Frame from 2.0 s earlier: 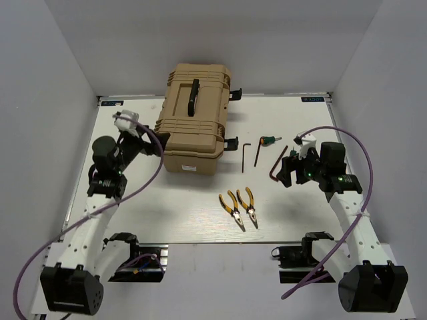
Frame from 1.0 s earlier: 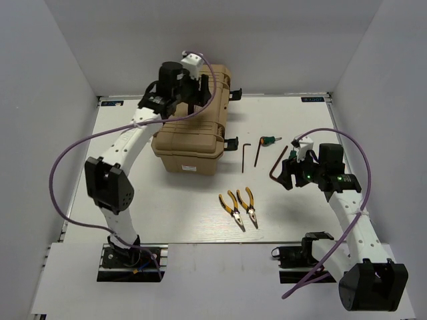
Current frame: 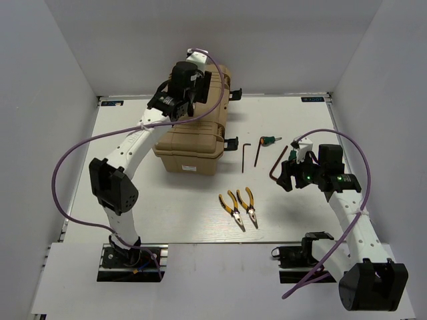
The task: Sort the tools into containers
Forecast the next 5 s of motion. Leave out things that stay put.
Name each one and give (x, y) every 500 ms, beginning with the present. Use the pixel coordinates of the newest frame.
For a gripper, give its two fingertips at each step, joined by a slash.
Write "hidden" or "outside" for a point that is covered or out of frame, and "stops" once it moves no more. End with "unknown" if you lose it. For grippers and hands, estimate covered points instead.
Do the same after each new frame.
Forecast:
tan toolbox: (193, 119) (193, 119) (192, 119) (191, 119) (191, 119) (188, 120) (186, 120) (182, 120) (182, 120) (180, 120) (178, 120)
robot's left gripper: (186, 85)/(205, 90) (189, 97)/(199, 99) (188, 96)/(194, 97) (183, 95)/(190, 94) (181, 96)/(187, 94) (167, 93)/(173, 91) (137, 99)/(143, 96) (108, 113)/(127, 102) (80, 118)/(99, 100) (82, 143)/(100, 122) (87, 124)/(106, 106)
robot's right gripper: (277, 181)/(292, 173) (277, 181)/(292, 174) (275, 182)/(280, 179) (242, 145)/(250, 144) (229, 146)/(233, 146) (231, 146)/(234, 147) (232, 145)/(235, 146) (237, 142)/(240, 143) (239, 143)/(241, 144) (238, 146)/(241, 147) (234, 150)/(237, 151)

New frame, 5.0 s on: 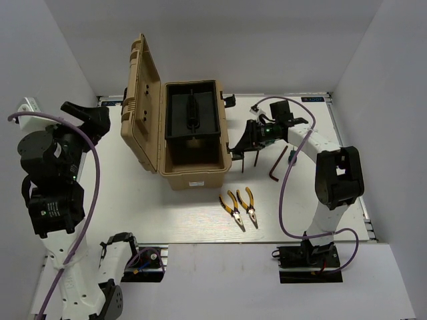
green stubby screwdriver: (292, 156) (292, 156) (292, 156) (292, 156) (292, 156) (292, 152) (280, 122) (221, 92) hidden hidden hidden
robot's left gripper: (87, 124)/(106, 106) (123, 74)/(141, 78) (165, 57)/(178, 63) (237, 93)/(256, 104) (247, 122)/(265, 139) (255, 128)/(268, 141) (252, 111)/(266, 128) (229, 96)/(247, 114) (229, 100)/(248, 116) (235, 115)/(243, 121) (242, 130)/(257, 147)
robot's right gripper: (234, 150)/(237, 151) (243, 153)/(254, 153) (279, 152)/(294, 152) (290, 161)/(306, 162) (287, 157)/(300, 158) (289, 160)/(297, 160) (275, 122)/(282, 122) (217, 101)/(221, 100) (203, 116)/(208, 113) (212, 106)/(219, 102) (273, 114)/(278, 109)

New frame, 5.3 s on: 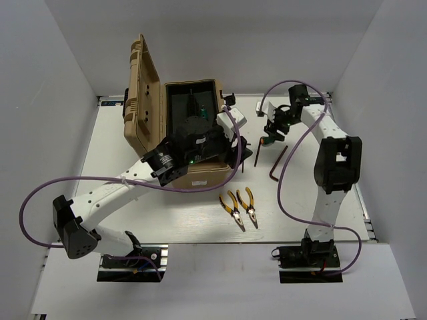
green screwdriver with orange cap: (270, 140) (270, 140) (270, 141) (268, 139) (239, 103) (214, 98) (205, 105) (206, 114) (206, 123) stops
robot's left gripper: (238, 136)/(253, 152) (236, 140)/(250, 157) (232, 142)/(247, 158) (228, 143)/(244, 159) (231, 141)/(245, 159) (228, 141)/(240, 162) (224, 144)/(237, 163) (228, 150)/(240, 164) (270, 146)/(270, 146) (272, 156)/(284, 164) (268, 163)/(279, 169)
robot's right gripper: (269, 139)/(271, 124) (270, 146)/(269, 133) (270, 146)/(269, 138) (275, 145)/(275, 140) (241, 97)/(244, 93) (205, 102)/(208, 102) (203, 111)/(207, 110) (203, 114)/(213, 111) (281, 93)/(282, 93) (310, 152)/(311, 152) (310, 156)/(311, 156)

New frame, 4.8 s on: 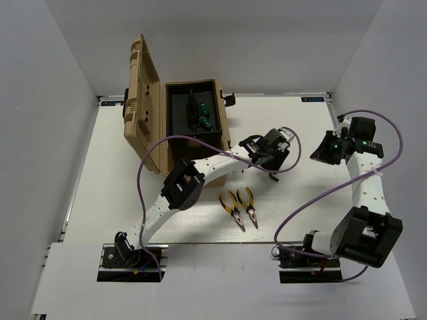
large hex key: (278, 164) (278, 164) (276, 164) (272, 165) (266, 170) (262, 174) (264, 175) (268, 170) (259, 137) hidden hidden
robot's left gripper: (267, 163)/(278, 170) (267, 165)/(277, 170) (266, 165)/(273, 170) (266, 168)/(268, 170) (253, 178)/(256, 182) (256, 177)/(262, 182) (259, 180)/(261, 183) (267, 172)/(270, 174) (254, 129)/(257, 130) (203, 106)/(207, 107) (178, 112)/(182, 113)

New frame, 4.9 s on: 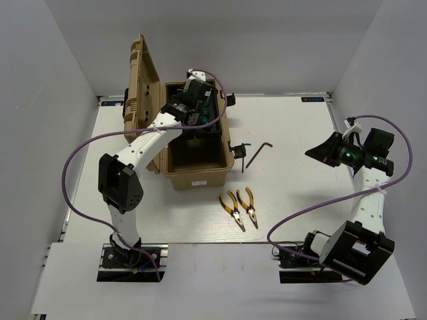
medium hex key: (258, 153) (258, 153) (258, 153) (258, 153) (257, 154) (262, 158) (267, 142) (230, 103) (188, 109) (183, 119) (183, 121)
robot's left gripper: (182, 109)/(185, 110) (170, 110)/(186, 112) (201, 121)/(213, 127) (197, 135)/(213, 145) (197, 142)/(213, 152) (197, 143)/(212, 153) (199, 145)/(214, 156) (200, 136)/(215, 151) (193, 131)/(208, 148) (195, 133)/(209, 148) (195, 136)/(209, 151)
robot's right gripper: (306, 152)/(307, 152) (292, 151)/(298, 154) (265, 151)/(269, 151) (254, 145)/(263, 147) (254, 151)/(261, 152) (262, 154)/(263, 154) (268, 142)/(268, 142) (232, 94)/(232, 94) (183, 109)/(183, 109) (175, 110)/(183, 110) (201, 95)/(201, 95)

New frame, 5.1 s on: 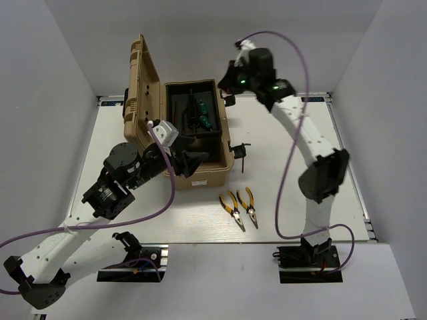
small hex key: (244, 157) (244, 157) (244, 157) (245, 157) (252, 155) (256, 136) (240, 92) (177, 109) (182, 116) (183, 119) (183, 119)
robot's left gripper: (195, 139)/(209, 153) (195, 152)/(205, 161) (187, 164)/(200, 175) (185, 166)/(198, 178) (185, 166)/(198, 178) (188, 167)/(201, 179) (190, 162)/(202, 175) (188, 156)/(201, 169) (187, 155)/(201, 167) (205, 168)/(205, 168) (218, 199)/(228, 206)
robot's right gripper: (219, 85)/(219, 85) (252, 144)/(259, 144) (243, 152)/(250, 152) (244, 157)/(246, 157) (253, 157)/(253, 157) (260, 145)/(260, 145) (237, 89)/(237, 89) (178, 111)/(178, 111) (177, 111)/(185, 108) (225, 90)/(225, 90) (259, 199)/(273, 194)

